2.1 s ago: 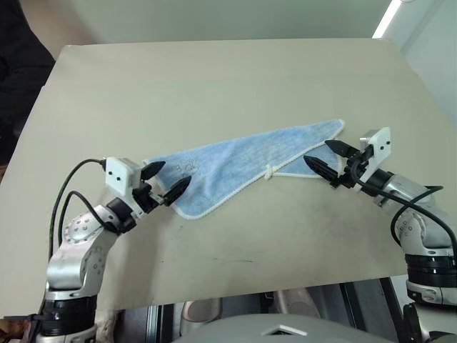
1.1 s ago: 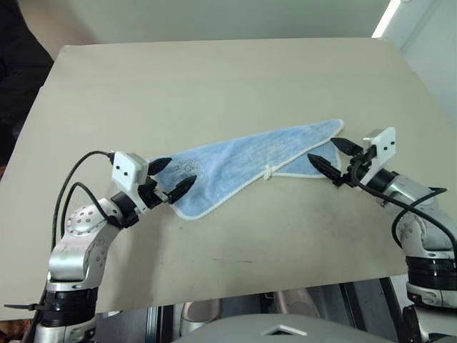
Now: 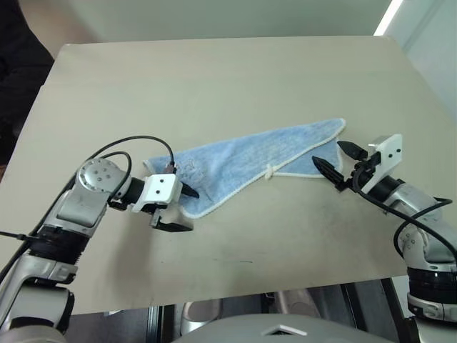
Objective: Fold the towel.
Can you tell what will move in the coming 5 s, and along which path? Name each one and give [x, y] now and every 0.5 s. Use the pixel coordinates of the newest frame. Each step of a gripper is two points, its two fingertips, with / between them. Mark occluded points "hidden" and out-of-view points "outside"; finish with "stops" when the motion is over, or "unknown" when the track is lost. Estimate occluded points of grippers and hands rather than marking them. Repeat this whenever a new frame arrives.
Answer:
light blue towel: [241, 163] [240, 162] [237, 163] [236, 163] [237, 163] [240, 152] [256, 96] [246, 113] [240, 159] [236, 142] [236, 80]
left gripper: [199, 197]/[193, 229] [197, 208]/[196, 216] [190, 212]/[190, 219] [186, 215]/[187, 221] [187, 214]/[188, 221] [181, 184]/[182, 191] [148, 39]/[149, 43] [140, 68]/[141, 72] [144, 138]/[146, 141] [139, 109]/[141, 112] [111, 30]/[112, 34]
right gripper: [337, 142]/[312, 156] [343, 131]/[318, 148] [344, 116]/[327, 142] [341, 108]/[331, 137] [333, 118]/[330, 134] [336, 116]/[336, 121] [376, 64]/[374, 69] [366, 95]/[365, 101] [348, 156]/[346, 163] [343, 123]/[339, 131] [373, 53]/[368, 59]

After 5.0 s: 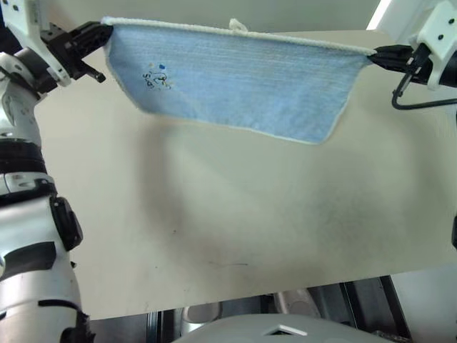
light blue towel: [236, 79] [230, 101] [232, 152] [229, 150] [231, 153] [226, 148] [226, 150] [228, 152] [228, 152] [231, 152] [243, 152]
left gripper: [111, 26]/[112, 30] [106, 87]/[107, 90] [125, 139]/[126, 142] [141, 128]/[142, 131] [142, 137]/[150, 145] [109, 93]/[137, 110] [118, 96]/[144, 117] [126, 97]/[152, 119] [142, 97]/[166, 120] [150, 102]/[173, 124] [153, 101]/[176, 124]
right gripper: [373, 51]/[368, 57] [370, 84]/[368, 88] [351, 155]/[347, 161] [328, 135]/[326, 140] [323, 127]/[319, 137] [348, 104]/[334, 129] [327, 144]/[324, 157] [313, 155]/[320, 166] [307, 159]/[314, 176] [316, 155]/[321, 176] [340, 160]/[343, 168]

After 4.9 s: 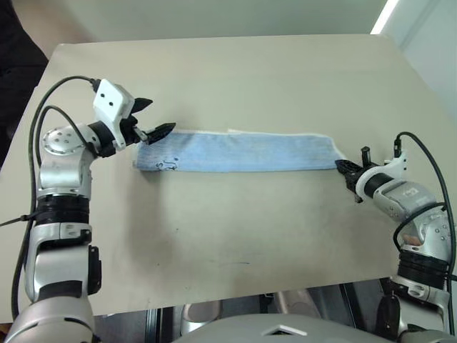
light blue towel: [238, 152] [247, 152] [249, 152] [251, 152] [251, 152] [251, 152] [251, 152] [251, 152] [251, 153] [247, 151] [256, 141]
left gripper: [153, 101]/[176, 124] [158, 102]/[181, 125] [165, 104]/[187, 126] [172, 105]/[193, 128] [183, 131]/[201, 151] [183, 161]/[199, 181] [183, 181]/[202, 187] [187, 173]/[198, 178] [196, 155]/[194, 172] [187, 152]/[185, 161] [241, 124]/[241, 128]
right gripper: [336, 161]/[338, 169] [324, 157]/[325, 164] [301, 153]/[299, 160] [278, 149]/[273, 155] [299, 118]/[282, 137] [284, 133]/[282, 135] [280, 129]/[278, 131] [280, 120]/[277, 122] [279, 111]/[277, 114] [285, 111]/[283, 114] [294, 141]/[293, 144]

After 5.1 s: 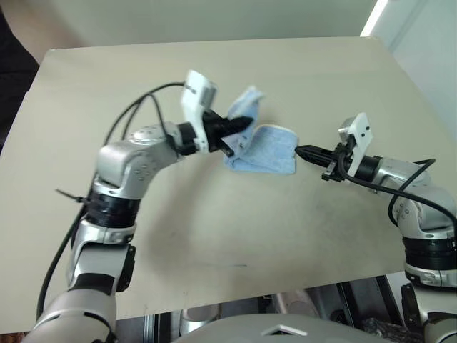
light blue towel: [258, 139] [267, 147] [271, 149] [271, 148] [268, 147] [265, 147] [262, 146] [258, 145] [260, 144] [265, 142] [372, 110]
left gripper: [251, 119]/[252, 121] [284, 141]/[288, 148] [276, 125]/[290, 145] [261, 140]/[262, 143] [243, 140]/[244, 143] [225, 140]/[226, 142] [225, 145]/[226, 147] [228, 142]/[229, 145] [229, 144]/[230, 146] [228, 146]/[230, 148] [231, 150]/[232, 152]
right gripper: [296, 147]/[295, 150] [308, 142]/[306, 144] [307, 135]/[305, 137] [281, 137]/[278, 140] [288, 137]/[289, 141] [296, 137]/[299, 143] [285, 146]/[292, 151] [275, 147]/[283, 153] [276, 146]/[283, 151] [284, 145]/[289, 150] [385, 107]/[387, 113]

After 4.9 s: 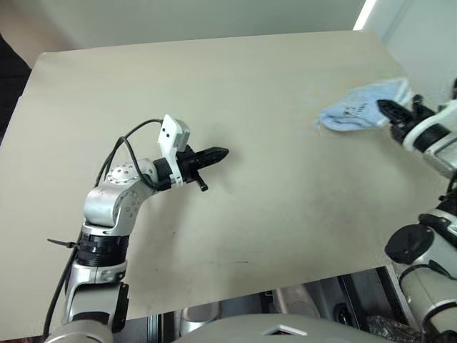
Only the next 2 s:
light blue towel: [366, 106] [395, 129] [391, 137] stops
left gripper: [228, 150]/[228, 152] [243, 150]/[244, 152] [243, 150]/[244, 152] [243, 152]/[245, 154] [244, 154]/[245, 156]
right gripper: [378, 101]/[381, 108] [413, 129]/[414, 136] [398, 146]/[403, 152] [398, 127]/[402, 137] [398, 107]/[401, 121]

